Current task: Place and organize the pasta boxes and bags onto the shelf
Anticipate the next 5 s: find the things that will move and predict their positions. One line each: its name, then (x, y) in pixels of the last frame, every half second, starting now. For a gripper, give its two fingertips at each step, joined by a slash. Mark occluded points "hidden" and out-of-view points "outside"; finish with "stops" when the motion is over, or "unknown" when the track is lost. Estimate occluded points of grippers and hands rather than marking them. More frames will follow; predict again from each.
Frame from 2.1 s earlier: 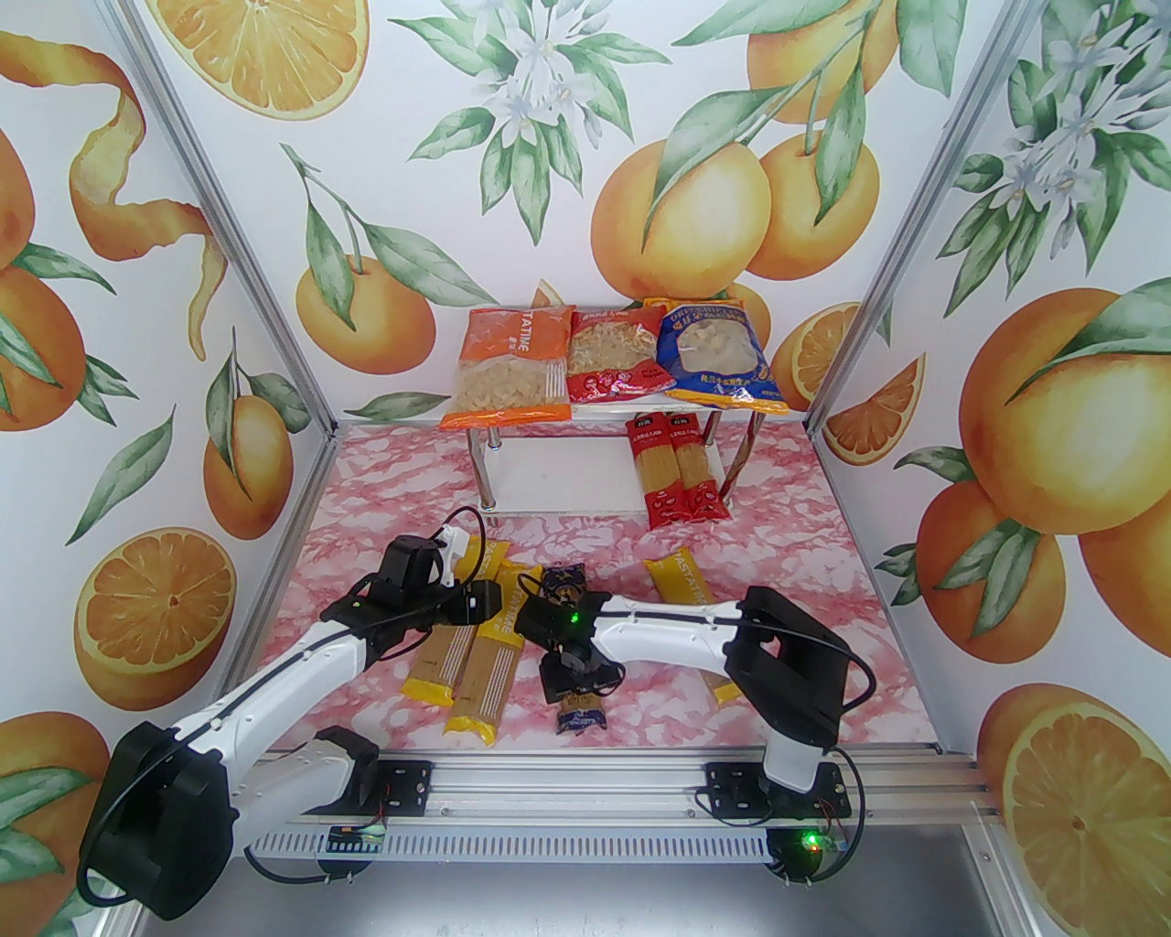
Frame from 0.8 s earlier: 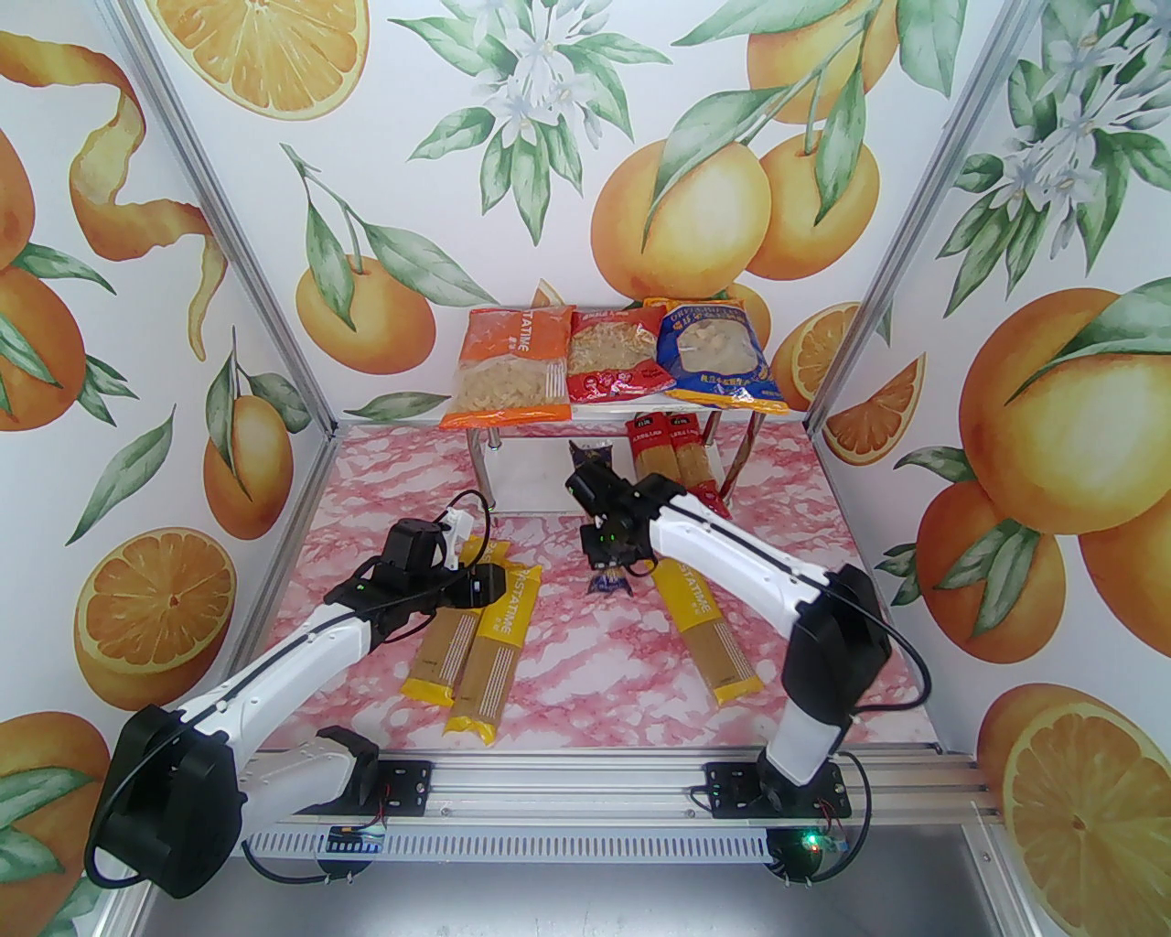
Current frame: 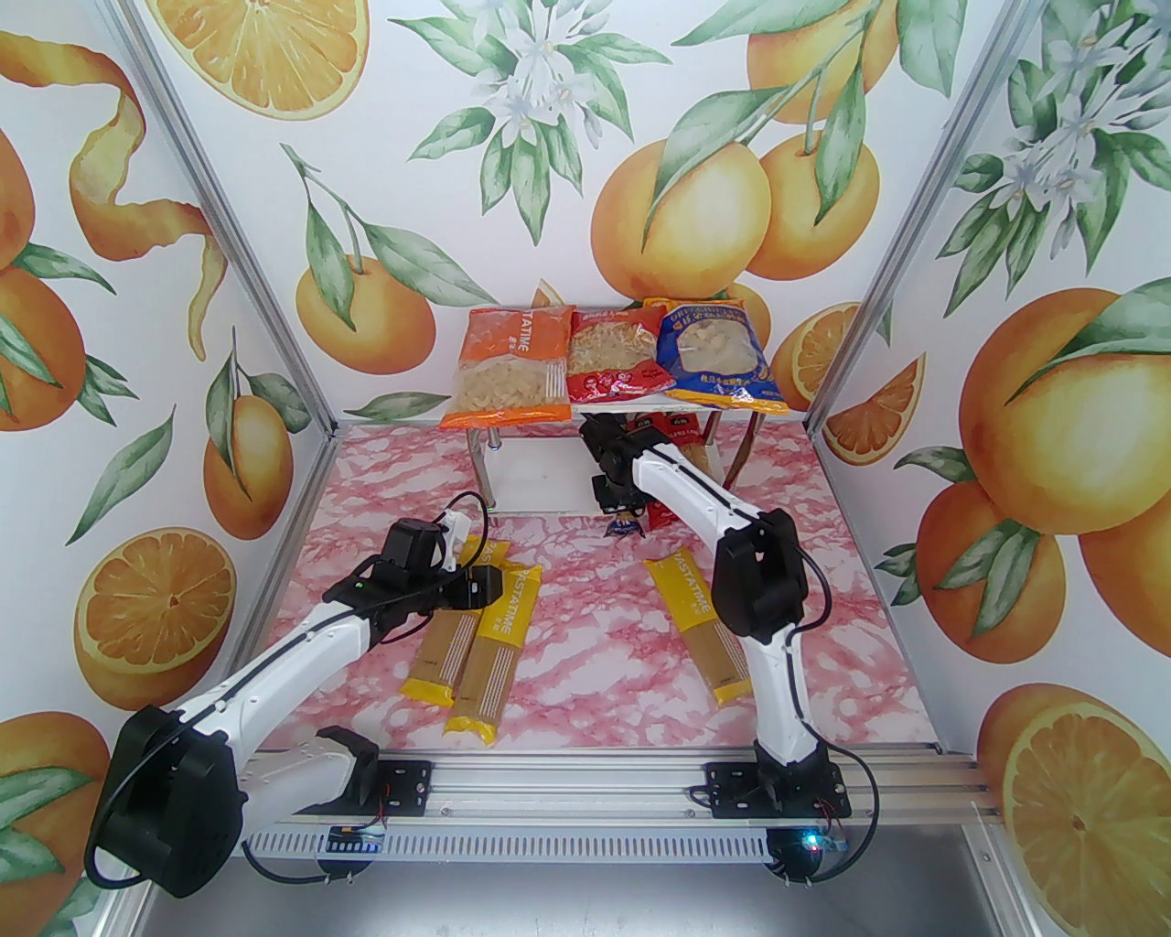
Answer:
yellow spaghetti bag: (701, 624) (701, 624) (701, 624) (701, 624) (701, 624) (701, 624) (701, 624) (688, 622) (656, 618) (629, 618) (606, 620)
right gripper: (602, 511)/(639, 507) (609, 501)/(644, 500) (611, 505)/(643, 499) (614, 509)/(641, 498) (624, 532)/(654, 521) (646, 584)/(687, 581) (668, 637)/(721, 640) (650, 656)/(714, 657) (619, 666)/(681, 663) (594, 673)/(655, 666) (574, 679)/(636, 668)

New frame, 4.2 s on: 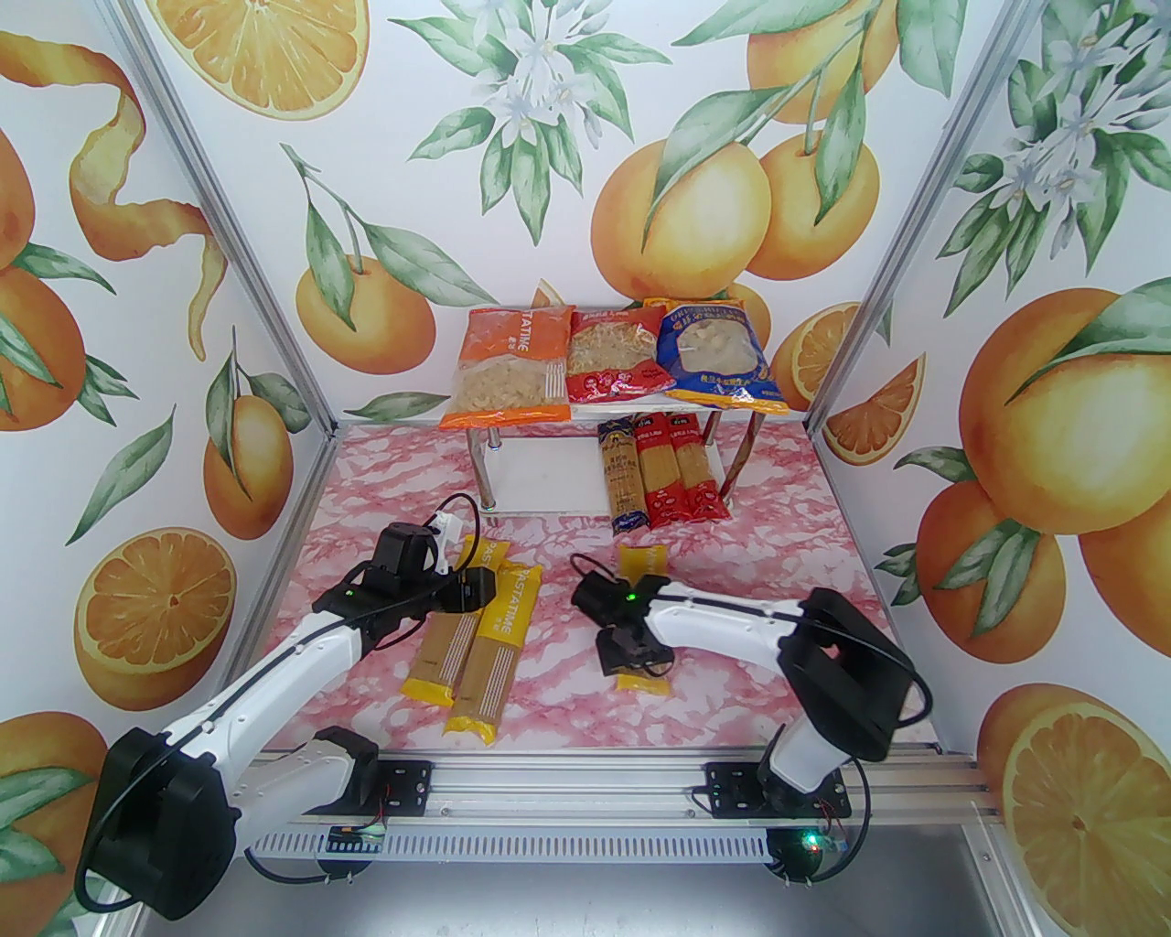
yellow spaghetti bag: (642, 617) (620, 619) (597, 620) (575, 622) (574, 622) (572, 618) (574, 613) (572, 577) (577, 516) (582, 481) (580, 472)
right gripper: (606, 670)/(666, 664) (586, 675)/(647, 667) (565, 681)/(628, 669) (545, 686)/(609, 672) (550, 687)/(609, 675) (560, 679)/(605, 671) (569, 671)/(606, 666) (568, 636)/(605, 631) (565, 565)/(602, 561) (564, 519)/(601, 517) (561, 510)/(597, 508)

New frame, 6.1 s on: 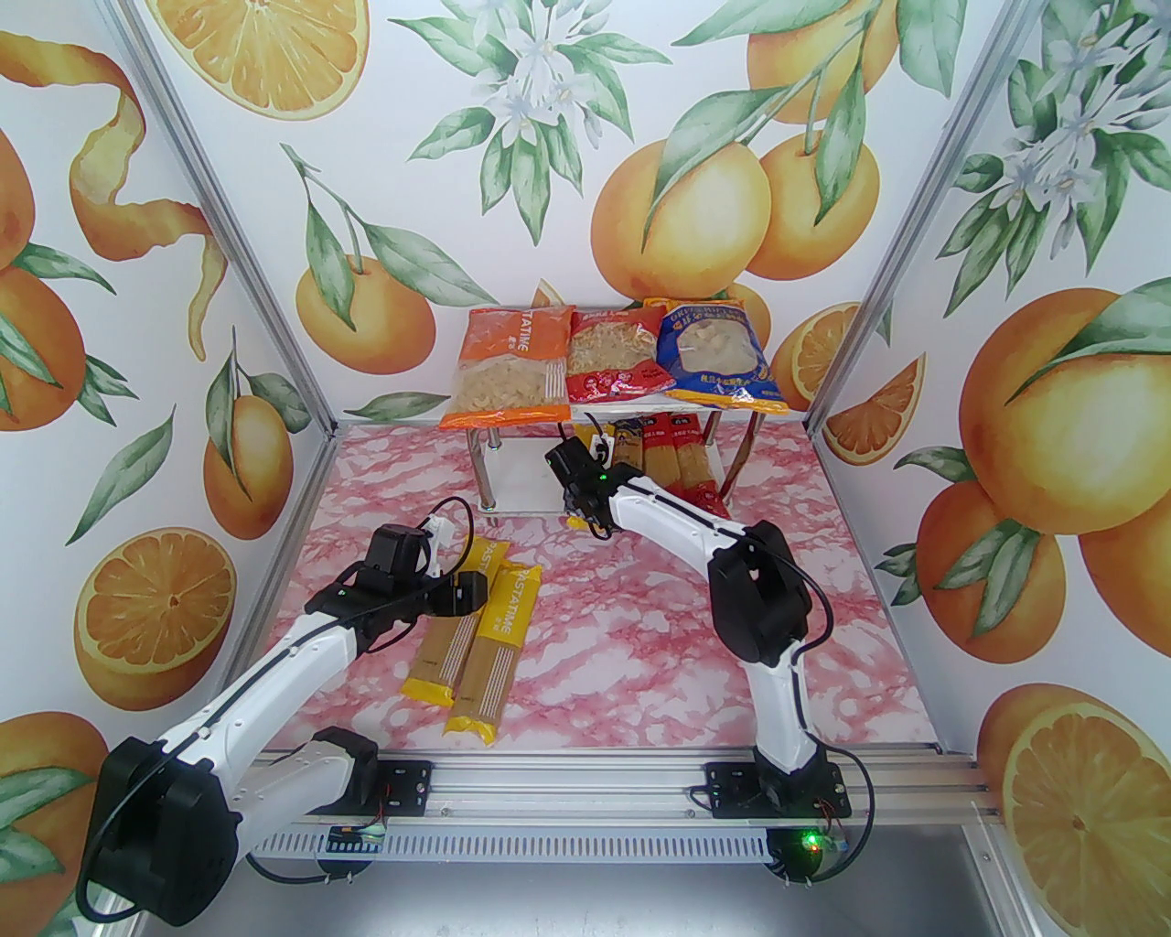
left gripper: (485, 575)/(478, 609) (485, 575)/(478, 609) (485, 575)/(478, 609) (492, 588)/(485, 623) (492, 612)/(488, 649) (470, 627)/(476, 662) (441, 640)/(471, 666) (434, 638)/(468, 653) (434, 634)/(468, 642) stops
right gripper: (567, 511)/(602, 507) (573, 509)/(608, 507) (570, 503)/(611, 506) (575, 533)/(599, 520) (589, 595)/(589, 563) (616, 606)/(615, 569) (620, 611)/(618, 574) (636, 612)/(634, 576) (645, 613)/(643, 576) stops

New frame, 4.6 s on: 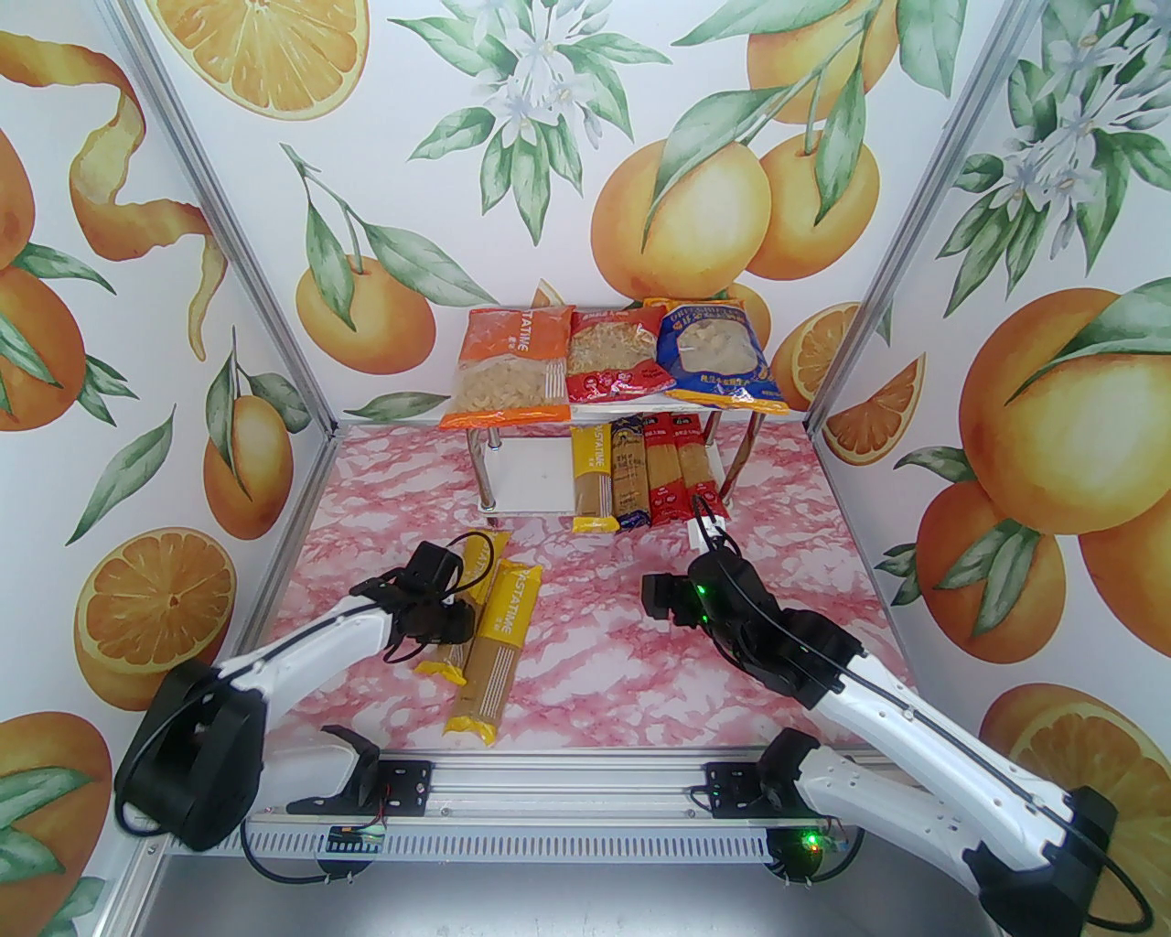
yellow spaghetti bag: (465, 604) (457, 598) (465, 586) (483, 571) (516, 516) (532, 487) (542, 481) (547, 476) stops
left gripper: (435, 631)/(470, 639) (430, 626)/(459, 635) (434, 615)/(461, 624) (454, 598)/(481, 606) (489, 547)/(515, 553) (510, 518)/(534, 524) (525, 509)/(553, 514) (531, 502)/(558, 507) (536, 501)/(571, 507) (536, 500)/(584, 505) (540, 487)/(582, 494)
right gripper: (648, 615)/(646, 578) (644, 608)/(642, 571) (650, 602)/(648, 564) (644, 597)/(642, 560) (647, 595)/(645, 557) (655, 586)/(653, 549) (671, 586)/(670, 547) (679, 593)/(675, 556) stops

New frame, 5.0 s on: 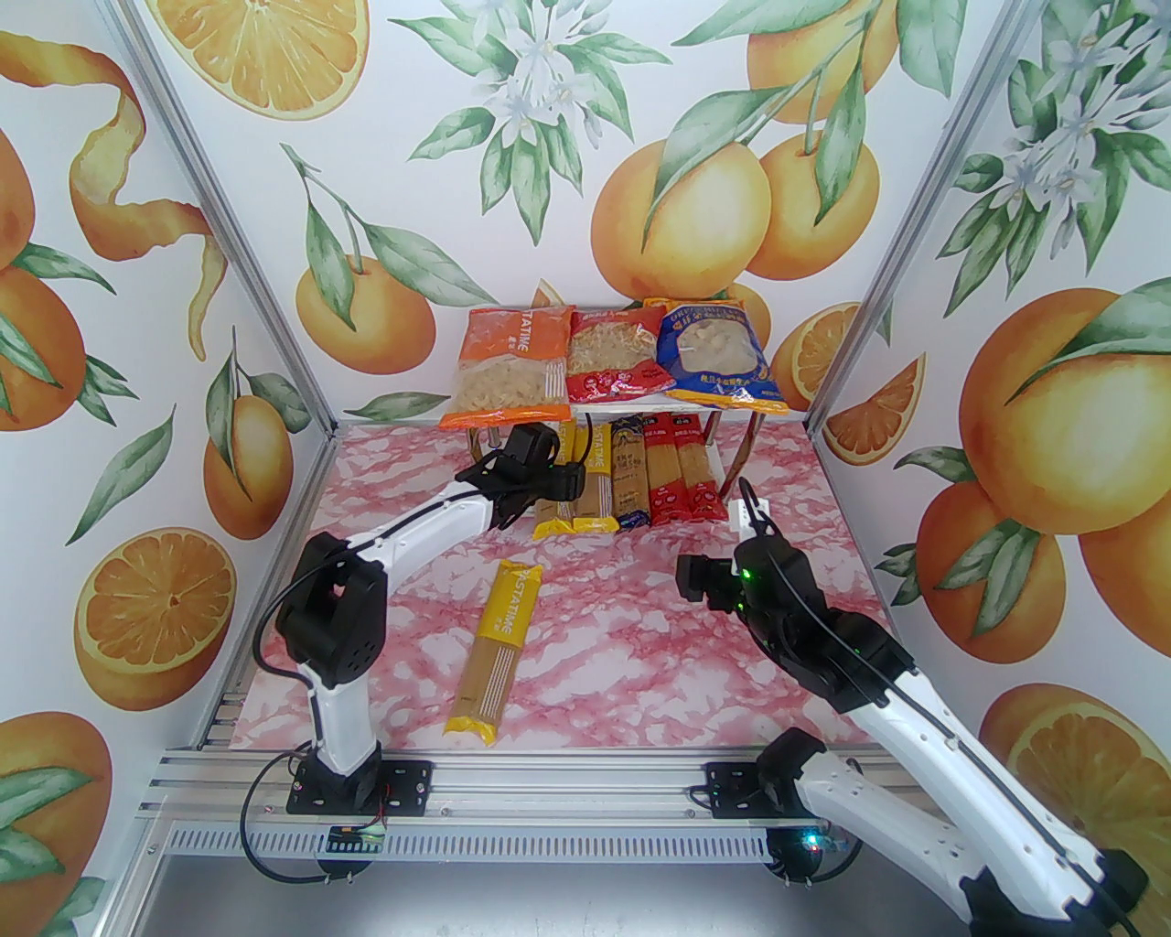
yellow spaghetti bag: (496, 648) (496, 648) (496, 648) (496, 648) (496, 648) (497, 645) (503, 634) (493, 635) (485, 611) (489, 570) (499, 529)
left gripper: (540, 487)/(582, 494) (525, 563)/(557, 577) (499, 633)/(531, 647) (485, 663)/(526, 678) (473, 688)/(520, 702) (468, 686)/(511, 698) (472, 676)/(504, 687) (462, 678)/(492, 688) (454, 657)/(484, 666) (461, 616)/(490, 624) (474, 574)/(502, 580)

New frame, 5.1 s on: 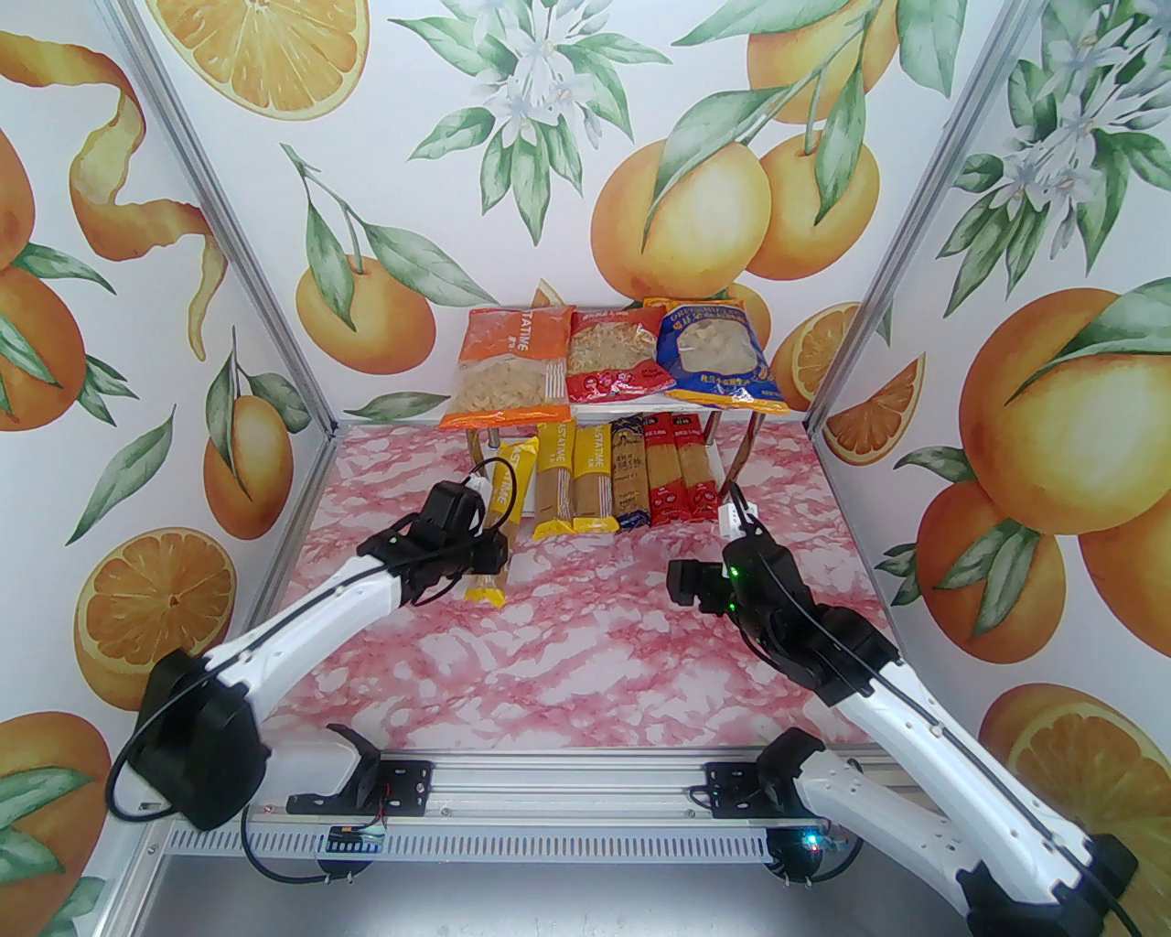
yellow spaghetti bag: (501, 520) (515, 491) (516, 484) stops
left gripper: (478, 565)/(505, 571) (496, 525)/(524, 530) (501, 512)/(529, 517) (503, 507)/(532, 511) (505, 505)/(535, 508) (506, 502)/(540, 506) (516, 499)/(567, 503) (534, 504)/(574, 511) (552, 509)/(580, 518) (549, 512)/(575, 521) (540, 514)/(565, 523)

